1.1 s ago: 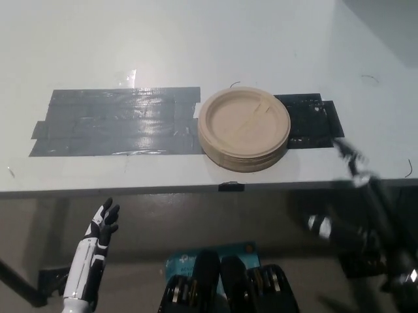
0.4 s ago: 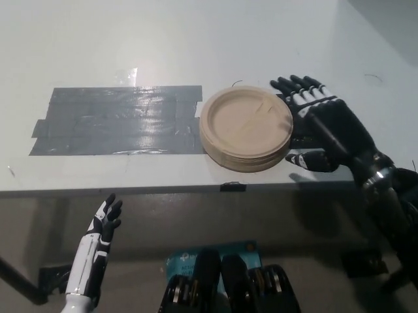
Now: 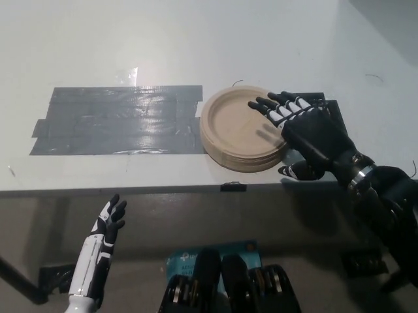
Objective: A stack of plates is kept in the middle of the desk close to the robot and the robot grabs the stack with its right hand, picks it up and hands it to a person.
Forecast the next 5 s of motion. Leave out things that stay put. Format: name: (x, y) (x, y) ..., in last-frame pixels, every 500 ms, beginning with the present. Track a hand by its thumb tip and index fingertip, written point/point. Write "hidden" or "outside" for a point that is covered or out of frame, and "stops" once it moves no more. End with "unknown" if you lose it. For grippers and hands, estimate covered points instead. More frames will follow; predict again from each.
stack of tan paper plates: (246, 128) (246, 128) (246, 128) (246, 128) (246, 128) (244, 128) (237, 125) (230, 117) (237, 109) (247, 106) (246, 91)
left robot hand: (123, 222)/(118, 196) (125, 218)/(120, 192) (127, 219)/(122, 192) (129, 219)/(125, 192) (129, 219)/(124, 192) (128, 218)/(124, 192) (129, 216)/(125, 190) (130, 215)/(125, 188) (132, 216)/(125, 188) (136, 221)/(125, 189) (138, 222)/(125, 188)
right robot hand: (280, 170)/(250, 104) (281, 175)/(250, 112) (278, 176)/(245, 114) (279, 173)/(245, 111) (279, 168)/(246, 107) (278, 162)/(243, 102) (269, 159)/(235, 109) (252, 154)/(228, 121) (238, 150)/(231, 124) (243, 145)/(239, 118) (244, 132)/(241, 102)

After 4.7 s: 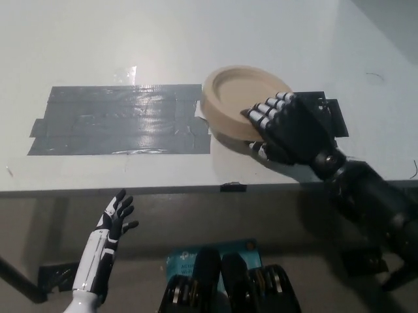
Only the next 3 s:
stack of tan paper plates: (249, 104) (244, 83) (238, 66) (233, 57) hidden hidden hidden
right robot hand: (246, 142)/(242, 113) (242, 125)/(240, 94) (236, 107)/(235, 75) (232, 106)/(226, 62) (232, 130)/(222, 60) (253, 176)/(256, 94) (276, 254)/(301, 166)

